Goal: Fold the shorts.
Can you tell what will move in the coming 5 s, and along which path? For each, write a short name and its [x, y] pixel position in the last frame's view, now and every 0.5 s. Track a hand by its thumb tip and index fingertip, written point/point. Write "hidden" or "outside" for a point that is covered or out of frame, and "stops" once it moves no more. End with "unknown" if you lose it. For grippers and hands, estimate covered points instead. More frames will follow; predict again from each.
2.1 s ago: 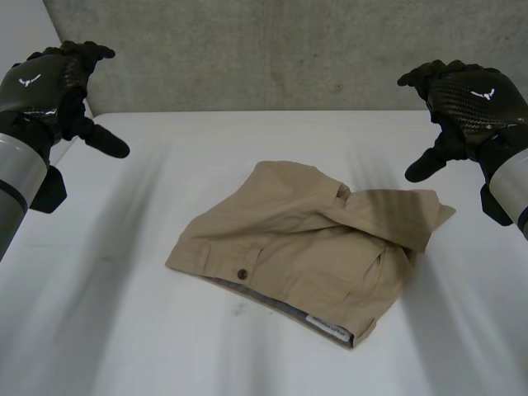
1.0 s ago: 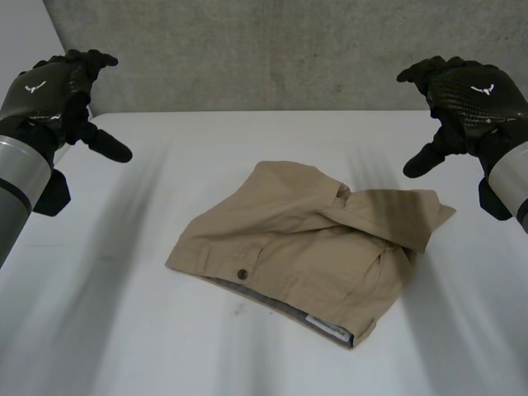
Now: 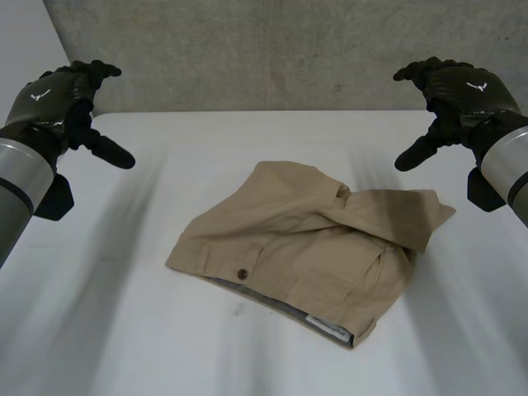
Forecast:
khaki shorts: [305, 247] [305, 247] [305, 247] [305, 247] [305, 247] [283, 233] [219, 175] [190, 135] [233, 167] [277, 199] [285, 200]
left robot hand: [131, 163]/[119, 73] [135, 167]/[124, 77] [139, 171]/[129, 81] [173, 200]/[171, 121] [206, 229]/[209, 176] [187, 196]/[188, 159] [174, 93]/[175, 70] [198, 67]/[206, 50] [200, 158]/[208, 129] [202, 249]/[210, 207] [203, 242]/[210, 221]
right robot hand: [398, 166]/[395, 78] [398, 164]/[396, 75] [398, 162]/[396, 73] [397, 162]/[395, 73] [396, 164]/[394, 76] [396, 165]/[393, 77] [399, 157]/[397, 67] [401, 169]/[396, 89] [395, 205]/[384, 146] [389, 240]/[372, 203] [394, 236]/[375, 201]

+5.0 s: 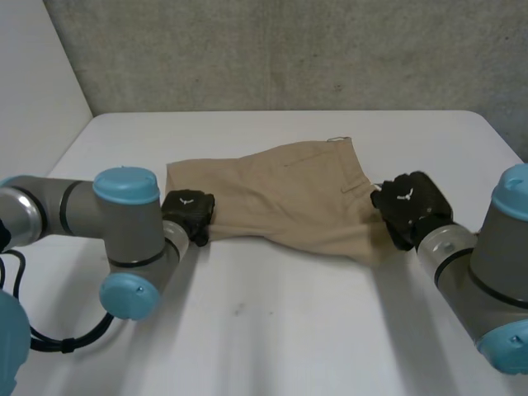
khaki shorts: [285, 200] [243, 231] [249, 243] [237, 235] [224, 228] [229, 226] [242, 217] [239, 256] [245, 254] [250, 246] [256, 237]
left robot hand: [203, 242]/[210, 221] [163, 132]/[170, 111] [188, 172]/[193, 119] [196, 243]/[201, 189] [203, 314]/[209, 258] [248, 288]/[232, 246] [238, 226]/[237, 188] [191, 203]/[197, 181] [177, 247]/[179, 196] [164, 223]/[166, 185] [152, 199]/[154, 173]
right robot hand: [394, 236]/[375, 201] [426, 165]/[409, 134] [346, 245]/[327, 191] [331, 240]/[312, 197] [315, 235]/[297, 204] [273, 196]/[257, 160] [300, 185]/[287, 152] [297, 216]/[285, 186] [308, 205]/[299, 171] [340, 205]/[327, 173] [373, 205]/[356, 176]

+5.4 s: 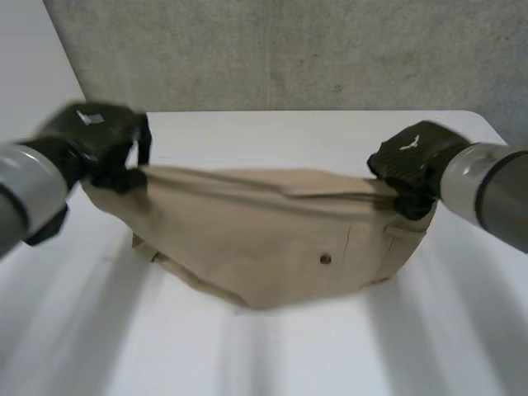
khaki shorts: [260, 230] [267, 236] [273, 243] [276, 250] [263, 262] [261, 264] [259, 264] [257, 266] [257, 266] [256, 265] [258, 256]
left robot hand: [142, 180]/[144, 163] [149, 225]/[155, 203] [156, 271]/[167, 243] [172, 290]/[187, 261] [226, 207]/[240, 187] [245, 189]/[259, 172] [224, 191]/[237, 174] [184, 207]/[208, 166] [179, 218]/[200, 183] [158, 249]/[189, 199] [169, 330]/[188, 264]
right robot hand: [398, 205]/[379, 178] [394, 245]/[372, 217] [390, 284]/[366, 256] [386, 314]/[361, 285] [383, 308]/[359, 277] [383, 309]/[360, 278] [384, 305]/[361, 274] [383, 307]/[359, 276] [384, 304]/[361, 273] [379, 294]/[357, 261] [359, 239]/[351, 212]

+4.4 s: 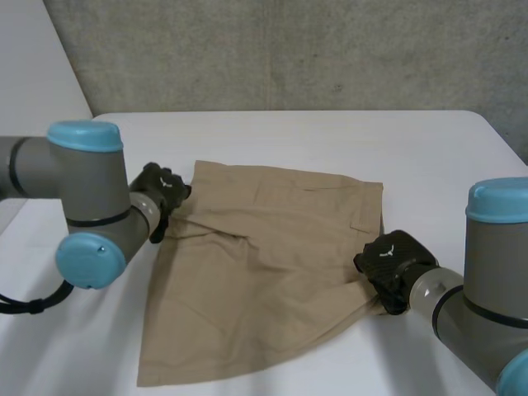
khaki shorts: [256, 266] [258, 257] [261, 252] [265, 250] [269, 250] [272, 268] [282, 238] [286, 237] [287, 237] [291, 241] [298, 246]
left robot hand: [157, 239]/[189, 191] [168, 321]/[188, 256] [169, 352]/[185, 284] [159, 330]/[177, 273] [150, 309]/[171, 262] [160, 280]/[183, 240] [231, 166]/[248, 129] [241, 156]/[263, 96] [203, 211]/[213, 136] [172, 239]/[174, 158] [155, 240]/[154, 154]
right robot hand: [381, 300]/[358, 266] [362, 245]/[352, 218] [358, 234]/[350, 208] [372, 268]/[355, 241] [386, 301]/[361, 272] [402, 306]/[379, 279] [385, 212]/[371, 180] [390, 181]/[384, 122] [395, 256]/[386, 200] [355, 294]/[335, 247] [295, 293]/[261, 248]

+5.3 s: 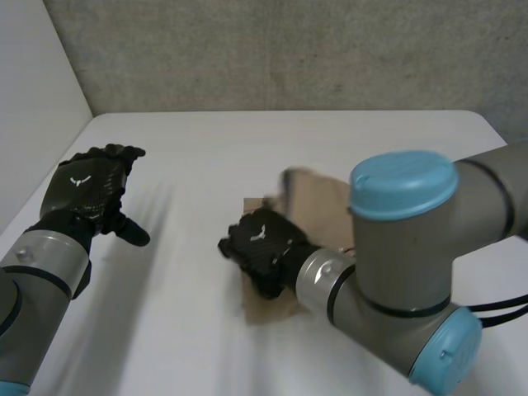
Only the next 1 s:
khaki shorts: [301, 249] [304, 259] [298, 262]
left robot hand: [146, 240]/[144, 153] [248, 233]/[259, 151] [282, 270]/[286, 202]
right robot hand: [264, 292]/[223, 249] [332, 261]/[301, 189] [357, 255]/[332, 192]

